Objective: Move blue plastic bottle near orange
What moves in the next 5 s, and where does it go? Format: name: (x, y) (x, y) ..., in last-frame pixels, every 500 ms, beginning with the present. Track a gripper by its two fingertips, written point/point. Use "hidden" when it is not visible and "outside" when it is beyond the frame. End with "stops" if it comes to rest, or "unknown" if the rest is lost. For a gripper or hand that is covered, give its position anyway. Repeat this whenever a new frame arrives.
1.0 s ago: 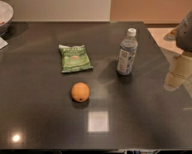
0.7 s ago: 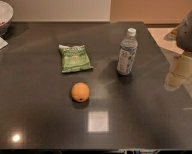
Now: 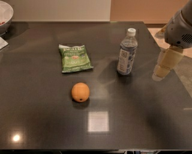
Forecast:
clear plastic bottle with blue label: (127, 53) (127, 53) (127, 53) (127, 53) (126, 53) (122, 53) (115, 55) (109, 61) (106, 65) (105, 67) (104, 69)
robot gripper: (156, 79)/(156, 36) (145, 71)/(148, 34) (133, 65)/(140, 32) (129, 62)/(136, 34) (123, 56)/(130, 39) (120, 57)/(126, 40) (113, 59)/(119, 41) (108, 65)/(114, 46) (105, 69)/(110, 50) (104, 72)/(109, 51) (104, 74)/(109, 53)

